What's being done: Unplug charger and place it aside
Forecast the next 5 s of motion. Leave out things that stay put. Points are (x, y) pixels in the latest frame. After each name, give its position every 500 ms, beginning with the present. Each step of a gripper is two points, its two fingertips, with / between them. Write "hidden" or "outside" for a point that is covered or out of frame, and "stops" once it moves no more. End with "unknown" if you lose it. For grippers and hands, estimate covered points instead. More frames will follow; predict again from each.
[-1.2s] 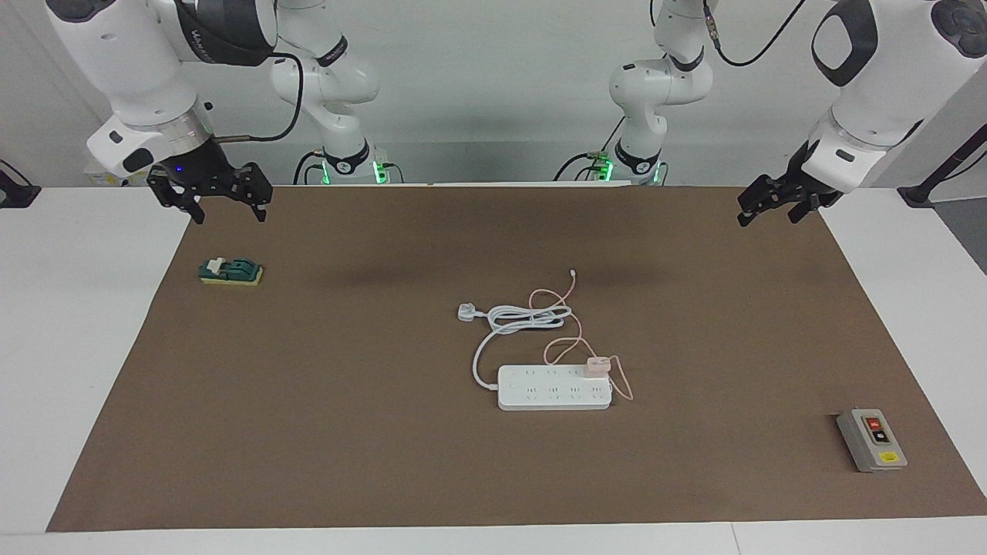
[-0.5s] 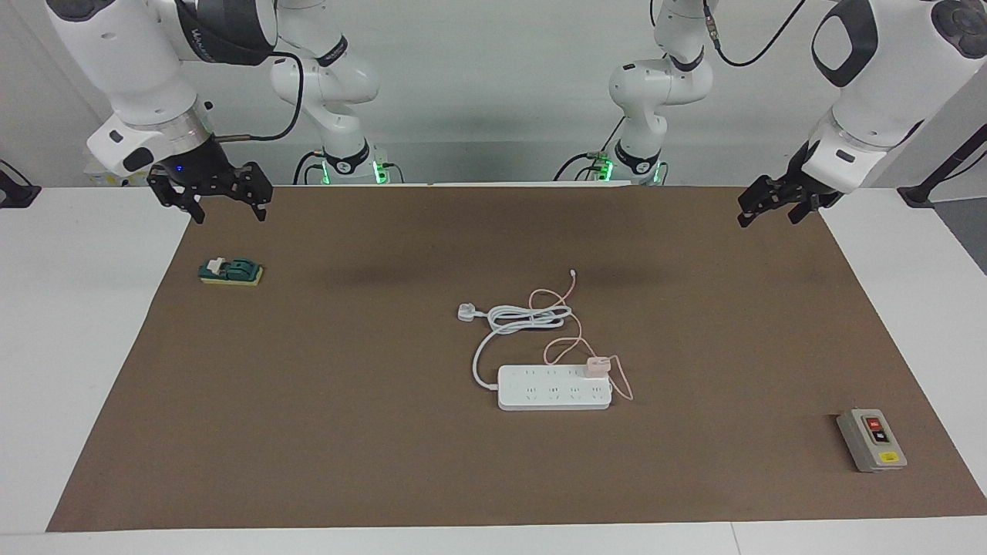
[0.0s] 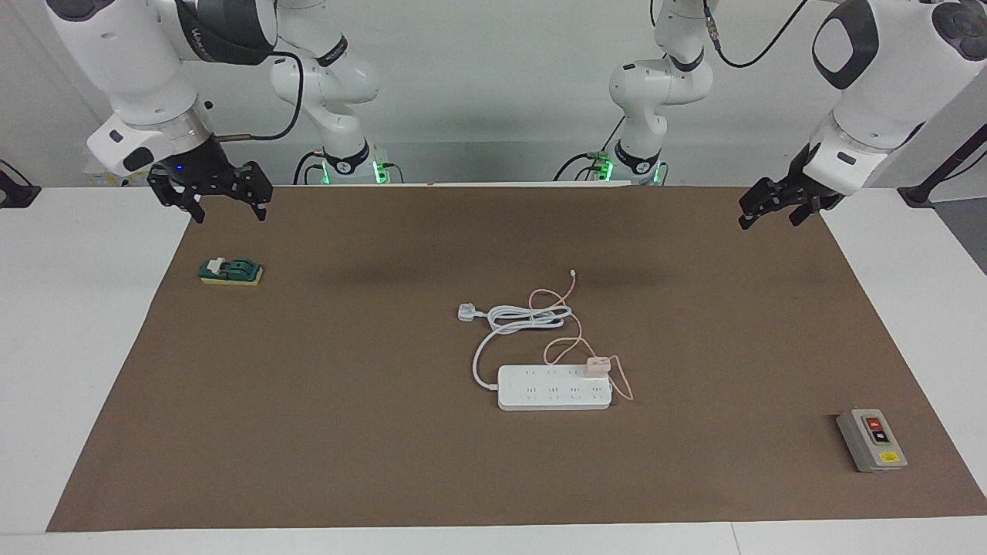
pink charger with cable: (598, 365) (598, 365) (598, 365) (598, 365) (598, 365) (598, 365) (598, 365) (598, 365) (598, 365) (614, 361) (703, 330)
robot's left gripper: (749, 226)/(796, 222) (758, 234)/(799, 222) (730, 272)/(755, 242) (705, 340)/(707, 296) (657, 395)/(646, 350) (620, 394)/(613, 351) (609, 387)/(603, 346) (600, 382)/(597, 358) (600, 377)/(598, 363) (601, 376)/(600, 362) (707, 341)/(704, 327)
robot's right gripper: (204, 218)/(261, 216) (256, 231)/(306, 236) (361, 274)/(397, 294) (443, 303)/(467, 333) (494, 336)/(506, 374) (512, 357)/(522, 396) (512, 366)/(522, 406) stops

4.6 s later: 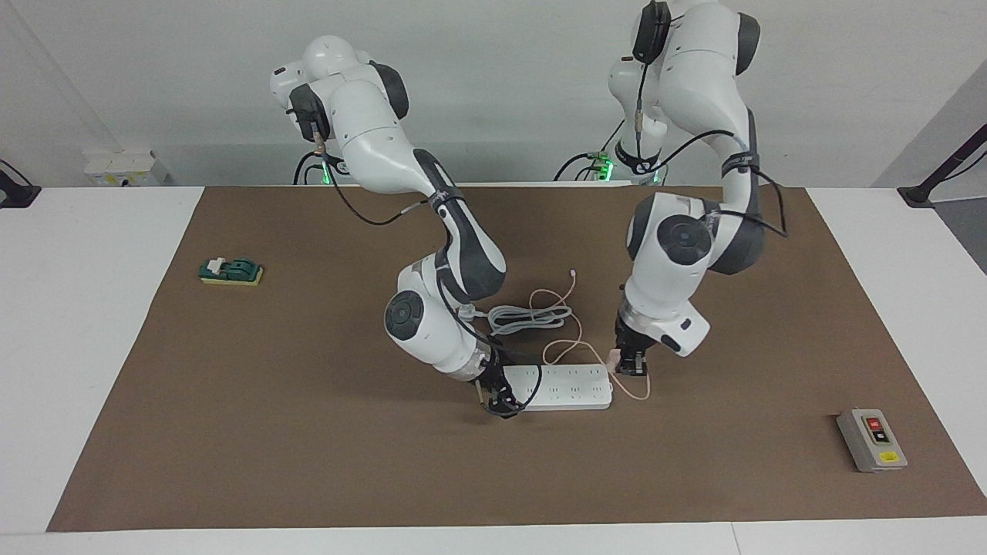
pink charger with cable: (620, 359) (732, 319) (799, 304) (793, 309) (768, 349) (759, 367) stops
robot's left gripper: (612, 373)/(610, 359) (737, 330)/(735, 315) (804, 313)/(805, 300) (795, 319)/(800, 308) (781, 326)/(798, 298) (775, 320)/(803, 296) (777, 281)/(816, 265) (763, 236)/(807, 227) (737, 224)/(783, 218) (742, 224)/(788, 218) (745, 228)/(791, 224)
robot's right gripper: (512, 369)/(520, 407) (511, 368)/(520, 408) (500, 359)/(511, 400) (434, 325)/(457, 361) (308, 305)/(353, 319) (247, 290)/(306, 287) (205, 235)/(265, 230) (199, 220)/(256, 214) stops

